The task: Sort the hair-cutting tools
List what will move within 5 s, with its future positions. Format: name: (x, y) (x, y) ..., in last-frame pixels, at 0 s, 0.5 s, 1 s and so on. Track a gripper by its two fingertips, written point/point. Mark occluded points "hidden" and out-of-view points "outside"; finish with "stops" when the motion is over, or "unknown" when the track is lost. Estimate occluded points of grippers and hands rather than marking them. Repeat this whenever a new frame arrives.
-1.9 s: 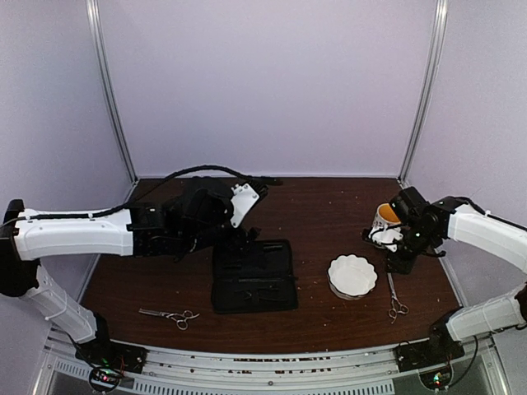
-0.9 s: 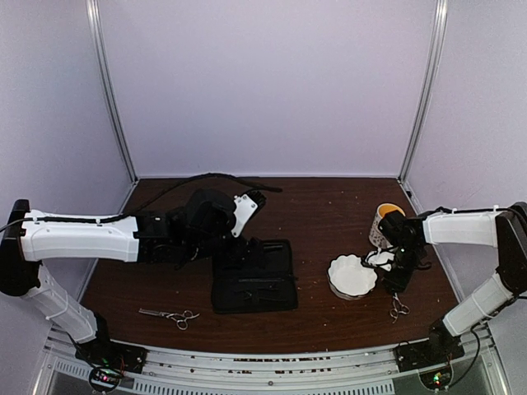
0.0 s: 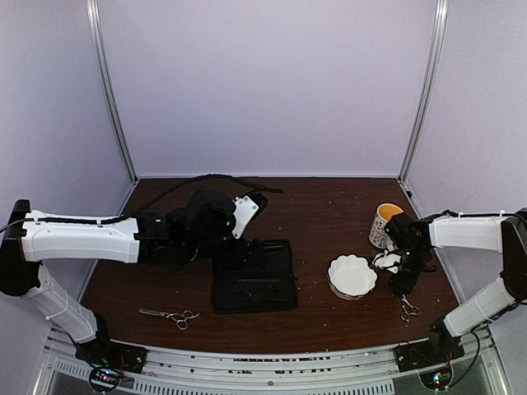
silver hair-cutting scissors: (404, 300) (408, 298) (409, 297) (410, 295) (418, 264) (365, 247) (319, 243) (301, 251) (298, 253) (290, 258) (280, 261)
left gripper: (262, 246)/(253, 263) (261, 247)/(252, 264) (261, 248)/(252, 264) (261, 248)/(252, 264) (234, 233)/(224, 251) (221, 238)/(215, 252) (213, 243)/(211, 255) (215, 248)/(213, 259) stops
right gripper: (395, 293)/(408, 295) (397, 293)/(408, 292) (400, 295)/(410, 293) (404, 295)/(412, 292) (412, 263)/(419, 261) (358, 250)/(363, 247) (309, 253)/(314, 248) (291, 264)/(294, 259) (287, 268)/(291, 262) (280, 273)/(283, 267) (269, 276)/(272, 270)

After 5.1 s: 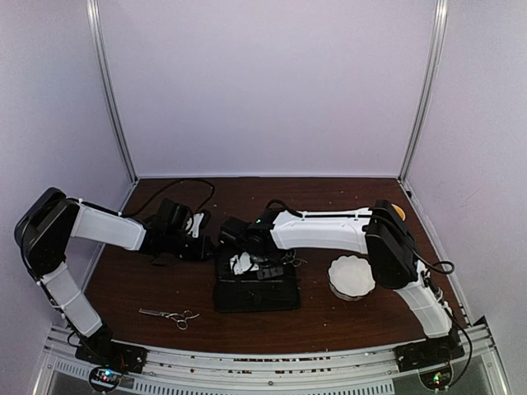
silver hair-cutting scissors: (277, 263) (275, 264) (276, 266) (276, 267) (275, 268) (275, 268) (275, 268) (273, 268) (265, 268) (261, 268) (259, 268)
right gripper: (266, 277)/(268, 271) (264, 278)/(266, 272) (286, 270)/(289, 262) (302, 264)/(305, 257) (299, 270)/(303, 263) (299, 270)/(302, 263) (302, 271)/(305, 264) (297, 274)/(300, 267) (286, 274)/(289, 267) (282, 276)/(286, 269) (279, 275)/(282, 268)

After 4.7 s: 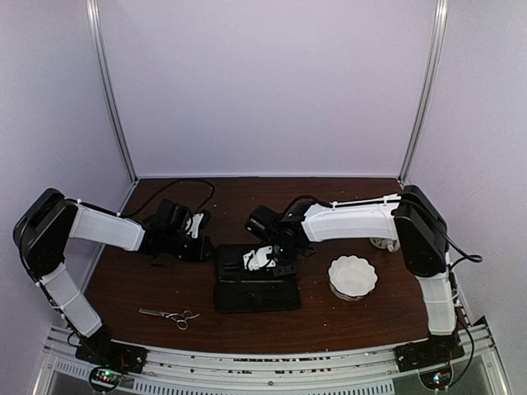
silver thinning shears: (171, 317) (171, 317) (171, 317) (171, 317) (171, 317) (171, 317) (173, 313) (176, 307) (180, 301) stops
left gripper: (217, 251)/(215, 260) (217, 251)/(215, 260) (218, 251)/(216, 260) (213, 253)/(209, 261) (189, 268)/(183, 276) (180, 303)/(171, 314) (178, 303)/(168, 315) (178, 291)/(170, 299) (180, 275)/(173, 280) (185, 295)/(175, 298) (183, 299)/(175, 300)
right gripper: (282, 276)/(286, 269) (276, 274)/(279, 267) (276, 274)/(279, 267) (291, 273)/(294, 266) (297, 275)/(300, 269) (296, 280)/(299, 273) (295, 283)/(298, 276) (295, 284)/(298, 278) stops

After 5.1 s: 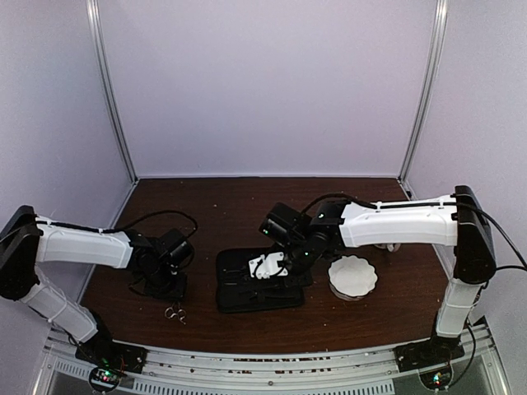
silver hair-cutting scissors: (258, 270) (258, 270) (258, 270) (258, 270) (258, 275) (259, 282) stops
silver thinning shears: (177, 301) (169, 293) (170, 270) (182, 235) (198, 241) (209, 276) (208, 276) (218, 271) (228, 269) (235, 270) (244, 270)
black zippered tool case: (259, 280) (259, 280) (259, 280) (260, 281) (261, 288) (264, 295) stops
left gripper: (183, 299)/(175, 300) (178, 290)/(170, 290) (178, 271)/(171, 270) (185, 241)/(179, 240) (199, 244)/(194, 245) (212, 277)/(207, 280) (213, 277)/(209, 281) (222, 273)/(218, 276) (231, 272)/(227, 275) (237, 274)/(233, 277) (243, 272)/(239, 276)
right gripper: (296, 287)/(299, 281) (295, 290)/(298, 283) (294, 296)/(297, 290) (291, 308)/(295, 301) (295, 319)/(298, 314) (300, 335)/(303, 329) stops

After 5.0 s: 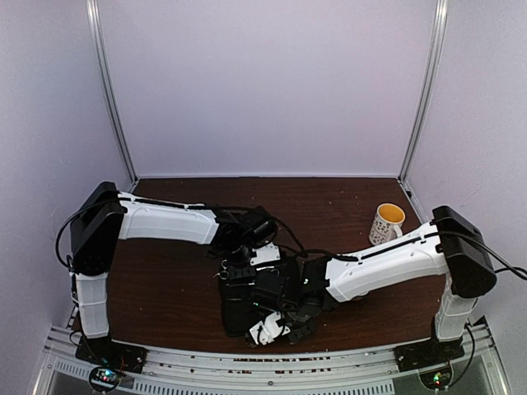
silver thinning shears: (244, 270) (243, 271) (243, 271) (244, 271) (243, 271) (242, 270) (245, 268) (251, 266) (254, 266) (256, 268) (258, 269)
left gripper: (243, 272)/(239, 276) (235, 270)/(227, 276) (226, 258)/(214, 267) (222, 270)/(211, 277) (217, 276)/(207, 282) (214, 278)/(205, 284) (219, 276)/(210, 283) (225, 273)/(216, 280) (231, 271)/(222, 279) (236, 273)/(227, 280) (241, 274)/(232, 281)

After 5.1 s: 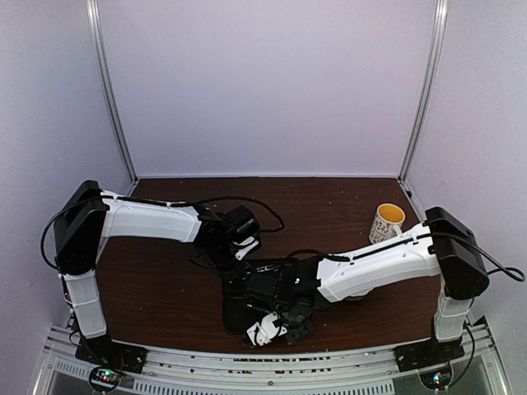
left gripper: (240, 274)/(231, 281) (210, 238)/(199, 251) (200, 164)/(188, 190) (213, 200)/(202, 212) (226, 238)/(219, 243) (231, 257)/(226, 261) (231, 260)/(225, 263) (230, 249)/(219, 254) (231, 255)/(219, 260) (235, 261)/(223, 267) (236, 264)/(224, 270)
right gripper: (296, 337)/(299, 332) (302, 325)/(307, 317) (326, 233)/(349, 239) (334, 234)/(359, 245) (334, 242)/(359, 254) (331, 247)/(356, 258) (329, 248)/(354, 257) (324, 245)/(348, 252) (321, 246)/(344, 251) stops

